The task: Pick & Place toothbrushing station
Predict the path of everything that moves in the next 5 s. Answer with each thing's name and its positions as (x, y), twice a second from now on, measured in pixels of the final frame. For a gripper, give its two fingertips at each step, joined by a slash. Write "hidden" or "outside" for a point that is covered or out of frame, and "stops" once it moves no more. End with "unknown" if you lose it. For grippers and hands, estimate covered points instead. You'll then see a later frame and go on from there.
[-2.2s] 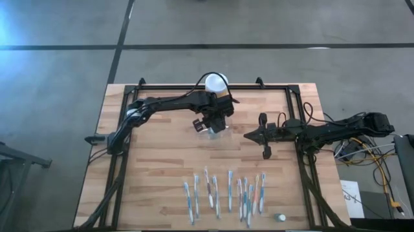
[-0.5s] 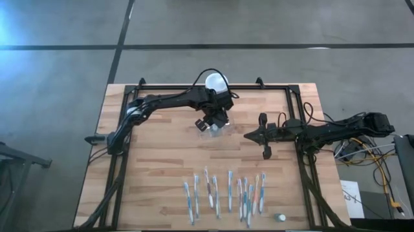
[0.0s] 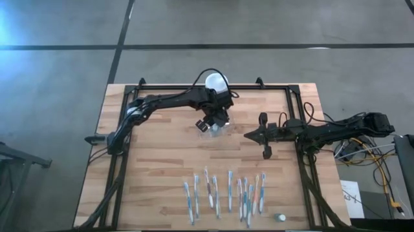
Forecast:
robot's left gripper: (219, 118)/(214, 122) (219, 115)/(214, 121) (208, 121)/(203, 127) (200, 144)/(200, 145) (196, 143)/(196, 143) (204, 144)/(204, 144) (199, 138)/(199, 138) (196, 134)/(196, 134) (193, 142)/(193, 142) (186, 128)/(186, 128) (189, 128)/(189, 128)
robot's right gripper: (244, 135)/(244, 135) (244, 135)/(244, 135) (244, 135)/(244, 135) (246, 121)/(246, 121) (246, 122)/(246, 122) (236, 123)/(236, 123) (229, 128)/(229, 128) (228, 129)/(228, 129) (230, 130)/(230, 130) stops

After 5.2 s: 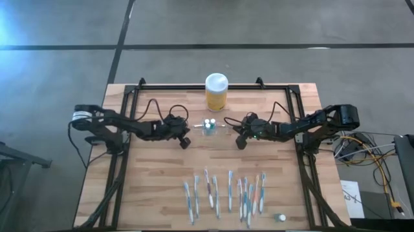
robot's left gripper: (191, 130)/(191, 130) (197, 130)/(197, 130) (198, 130)/(198, 130) (191, 127)/(192, 127) (178, 131)/(178, 132) (172, 134)/(172, 135) (172, 136)/(172, 136) (172, 139)/(172, 139) (171, 140)/(171, 140) stops
robot's right gripper: (232, 128)/(232, 128) (232, 128)/(232, 128) (232, 129)/(233, 129) (235, 129)/(235, 129) (238, 139)/(238, 138) (249, 151)/(249, 150) (268, 185)/(268, 185) (272, 221)/(279, 217) (274, 226)/(285, 221) (278, 226)/(289, 221) (275, 223)/(284, 218)

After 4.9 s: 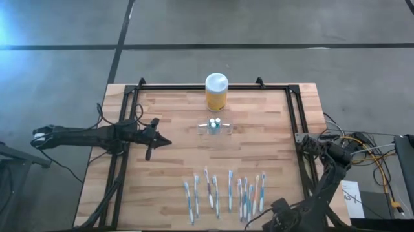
robot's right gripper: (276, 223)/(286, 218) (276, 221)/(285, 216) (273, 221)/(283, 216) (273, 220)/(283, 215) (277, 222)/(286, 217) (280, 220)/(285, 217) (278, 216)/(280, 215) (270, 179)/(270, 179) (263, 205)/(266, 201) (263, 212)/(272, 203) (265, 208)/(271, 202)

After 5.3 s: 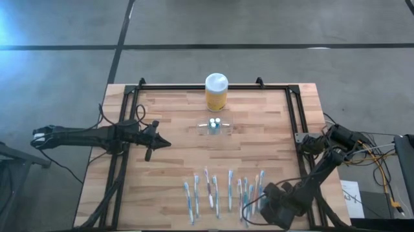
small teal mouthwash bottle: (265, 202) (261, 190) (248, 167) (237, 156) (231, 156) (230, 155) (230, 155) (228, 153) stops
robot's left gripper: (171, 144)/(171, 145) (172, 141)/(172, 141) (179, 139)/(179, 140) (197, 141)/(196, 149) (213, 140)/(212, 149) (222, 142)/(221, 151) (225, 145)/(224, 153) (224, 143)/(223, 152) (222, 144)/(221, 153) (223, 145)/(222, 154) (225, 147)/(224, 156)
robot's right gripper: (266, 203)/(268, 200) (261, 193)/(263, 190) (245, 165)/(247, 162) (229, 155)/(232, 152) (228, 154)/(230, 151) (227, 154)/(229, 151) (227, 153)/(229, 150) (225, 153)/(227, 150) stops

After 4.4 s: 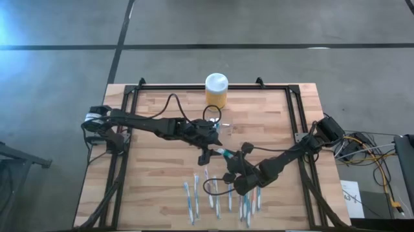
small teal mouthwash bottle: (225, 153) (225, 153) (225, 153) (224, 153) (224, 153) (222, 149) (221, 140) (219, 130) (218, 124) (217, 126) (216, 127)
robot's left gripper: (223, 145)/(222, 154) (224, 147)/(223, 156) (224, 147)/(223, 154) (224, 148)/(223, 152) (223, 149)/(223, 153) (215, 141)/(213, 145) (212, 121)/(209, 125) (217, 119)/(214, 122) stops
robot's right gripper: (223, 153)/(225, 150) (223, 153)/(225, 149) (223, 152)/(225, 149) (223, 153)/(225, 149) (222, 156)/(226, 149) (222, 160)/(227, 150) (229, 166)/(230, 161) (237, 176)/(237, 176) stops

